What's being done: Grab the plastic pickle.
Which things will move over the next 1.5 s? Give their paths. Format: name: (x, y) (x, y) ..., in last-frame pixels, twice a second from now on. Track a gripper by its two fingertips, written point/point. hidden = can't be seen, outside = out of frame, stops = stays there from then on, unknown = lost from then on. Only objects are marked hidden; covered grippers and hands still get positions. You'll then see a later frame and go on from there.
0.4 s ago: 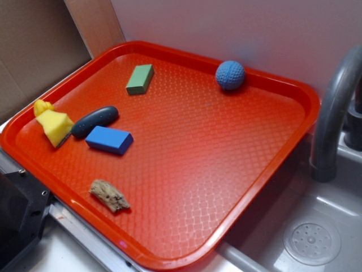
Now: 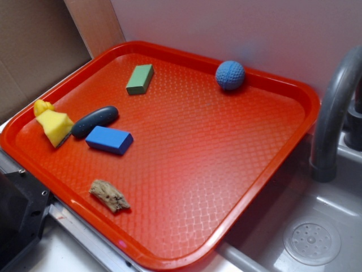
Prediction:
blue rectangular block: (109, 140) (109, 140) (107, 142) (97, 146)
robot's right gripper: outside (42, 37)/(54, 54) (80, 93)/(93, 107) (97, 111)/(108, 122)

